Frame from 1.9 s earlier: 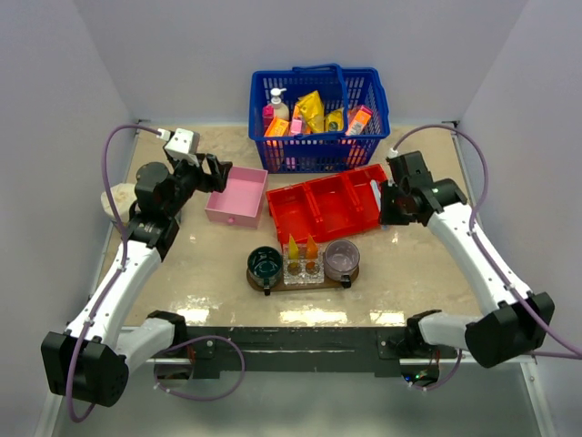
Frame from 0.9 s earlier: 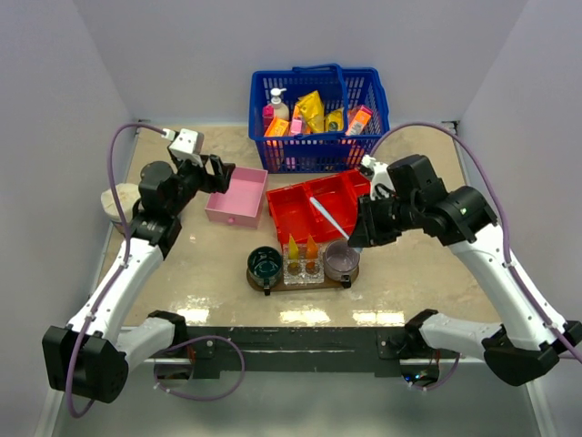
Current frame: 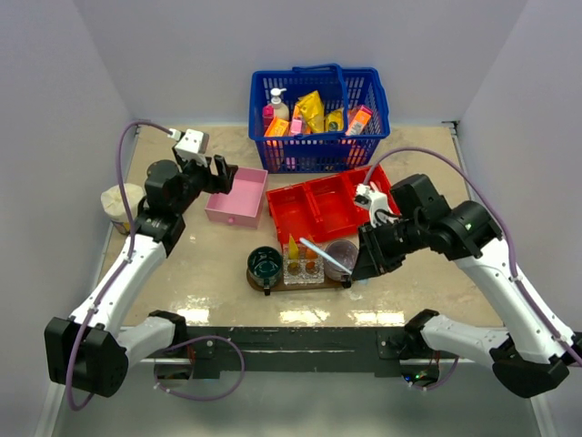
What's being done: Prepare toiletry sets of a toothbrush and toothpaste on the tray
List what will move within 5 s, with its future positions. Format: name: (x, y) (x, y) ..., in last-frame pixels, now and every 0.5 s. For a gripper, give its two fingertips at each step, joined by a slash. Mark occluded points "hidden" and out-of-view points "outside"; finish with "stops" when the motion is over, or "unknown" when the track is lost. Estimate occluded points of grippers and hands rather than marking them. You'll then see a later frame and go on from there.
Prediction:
light blue toothbrush: (333, 261) (336, 272) (340, 280) (340, 280) (338, 281) (336, 278) (332, 276) (329, 274) (327, 274) (325, 273) (321, 272)
robot's right gripper: (354, 276)/(357, 274) (356, 289)/(360, 287) (358, 291)/(362, 289) (357, 291)/(360, 289) (354, 291)/(358, 289) (352, 287)/(355, 285) (348, 285)/(352, 283) (342, 282)/(346, 280) (339, 280)/(343, 278) (337, 279)/(341, 277) (331, 277)/(341, 272)

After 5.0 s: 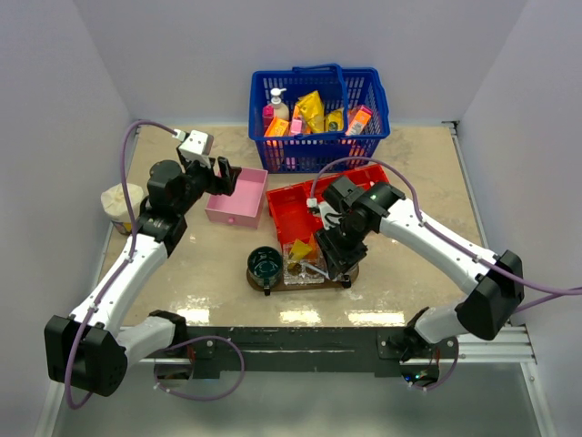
robot's right gripper: (331, 277)/(341, 272) (328, 273)/(342, 266) (319, 235)/(327, 230) (296, 240)/(302, 233) (299, 242)/(304, 236) (302, 244)/(306, 239) (303, 244)/(304, 242) (302, 243)/(302, 243) stops

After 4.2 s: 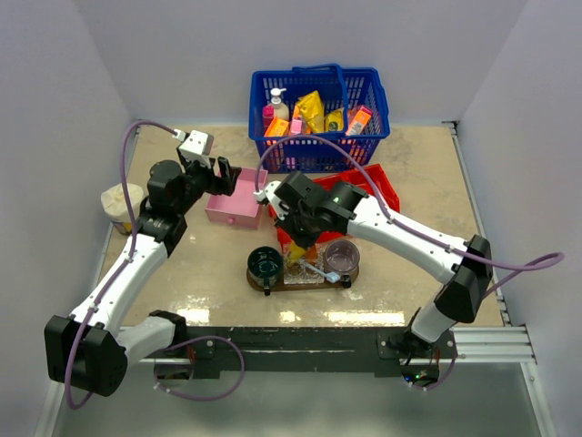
robot's right gripper: (298, 242)/(298, 242) (301, 242)/(301, 242) (297, 243)/(297, 243) (298, 242)/(298, 242) (296, 243)/(296, 243) (292, 249)/(298, 239) (285, 251)/(298, 232) (312, 224)/(332, 209) (366, 191)/(389, 188) (372, 195)/(391, 199) (384, 205)/(403, 211)

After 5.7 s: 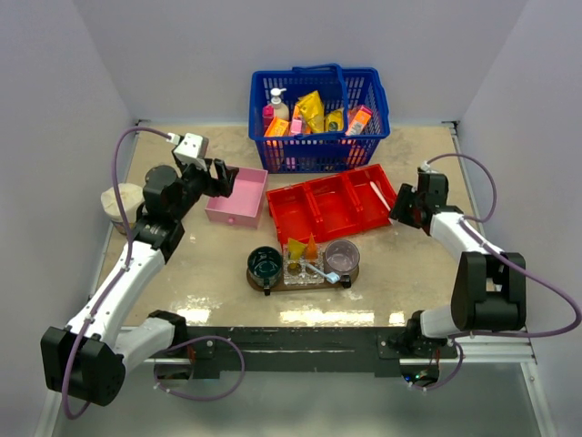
white toothbrush: (384, 202) (384, 202) (381, 201) (380, 190) (361, 185) (327, 193) (316, 201) (313, 215) (311, 216) (308, 221) (296, 230)
robot's left gripper: (213, 160)/(237, 168) (213, 160)/(237, 168) (213, 160)/(238, 168) (214, 161)/(239, 169) (229, 162)/(251, 174) (291, 188)/(301, 218) (314, 199)/(320, 231) (317, 207)/(320, 219) (318, 215)/(319, 217) (312, 216)/(312, 218) (305, 231)/(305, 233)
robot's right gripper: (390, 214)/(401, 218) (390, 216)/(398, 219) (387, 218)/(392, 219) (387, 202)/(391, 203) (389, 192)/(392, 193) (346, 206)/(350, 206) (341, 217)/(344, 216) (338, 225)/(341, 224) (332, 213)/(338, 212) (325, 194)/(340, 185) (312, 209)/(320, 190)

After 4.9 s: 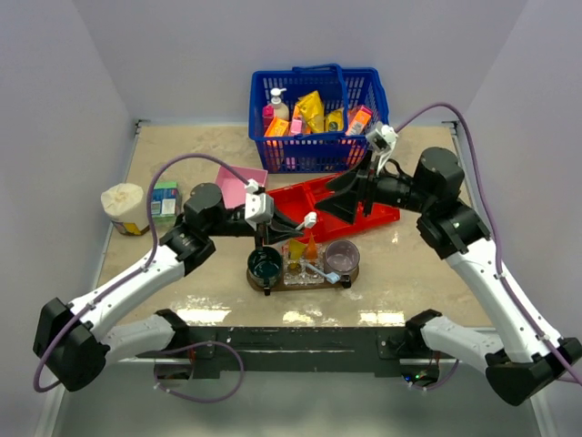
white toothbrush: (296, 229) (295, 232) (295, 232) (295, 232) (301, 235) (309, 240) (301, 251) (296, 255) hidden hidden hidden
robot's left gripper: (304, 230)/(304, 232) (303, 233)/(302, 235) (303, 233)/(303, 235) (303, 229)/(303, 236) (294, 210)/(296, 235) (252, 174)/(264, 195) (231, 164)/(250, 180) (225, 163)/(245, 178) stops
robot's right gripper: (315, 204)/(324, 186) (299, 222)/(306, 202) (297, 220)/(299, 212) (296, 218)/(298, 212) (300, 216)/(303, 210) (311, 224)/(314, 217) (297, 239)/(300, 232) (285, 246)/(289, 239) (279, 257)/(282, 249) (275, 265)/(278, 257) (275, 273)/(277, 265)

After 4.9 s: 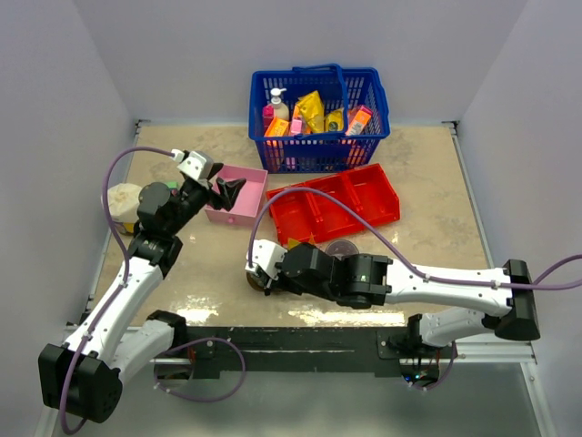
robot's left gripper: (223, 164)/(244, 178) (223, 165)/(244, 179) (224, 165)/(245, 179) (224, 165)/(245, 179) (224, 165)/(245, 179) (224, 166)/(245, 179) (224, 166)/(246, 179) (224, 166)/(246, 180) (225, 166)/(246, 180) (224, 166)/(246, 180) (210, 162)/(237, 174)
robot's right gripper: (274, 273)/(277, 265) (276, 274)/(279, 266) (279, 272)/(282, 264) (278, 272)/(281, 265) (277, 278)/(282, 265) (276, 283)/(283, 263) (276, 289)/(286, 260) (274, 295)/(284, 262) (273, 298)/(284, 261) (267, 267)/(284, 232) (324, 188)/(352, 177)

